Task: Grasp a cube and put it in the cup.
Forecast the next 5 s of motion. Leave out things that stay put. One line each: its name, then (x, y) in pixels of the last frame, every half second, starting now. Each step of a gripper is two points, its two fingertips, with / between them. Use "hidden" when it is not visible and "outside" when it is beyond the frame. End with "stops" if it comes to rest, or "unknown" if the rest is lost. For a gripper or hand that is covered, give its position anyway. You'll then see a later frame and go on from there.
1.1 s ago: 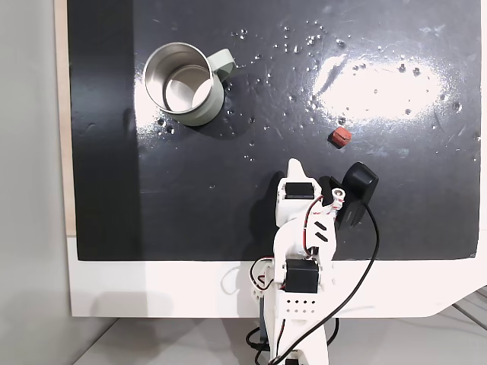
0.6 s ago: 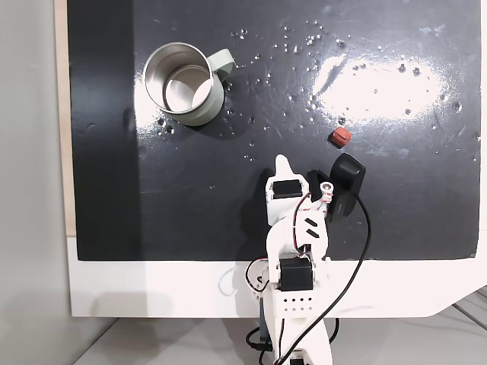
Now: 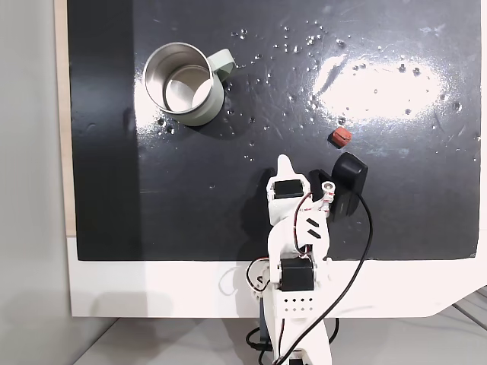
white robot gripper: (283, 155)/(284, 160) (294, 143)/(294, 148) (319, 120)/(319, 126) (335, 123)/(333, 132) (348, 124)/(344, 139) (352, 120)/(341, 148) (354, 118)/(343, 150) (351, 119)/(340, 147) (346, 125)/(339, 146) (343, 129)/(339, 143) (344, 126)/(339, 140)

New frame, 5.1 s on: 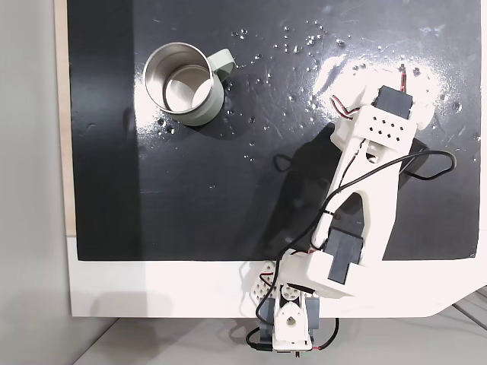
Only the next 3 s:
white robot gripper: (344, 125)/(339, 139) (346, 113)/(342, 127) (302, 99)/(300, 113) (245, 85)/(247, 99) (189, 71)/(194, 85) (174, 64)/(184, 84) (170, 59)/(185, 87)

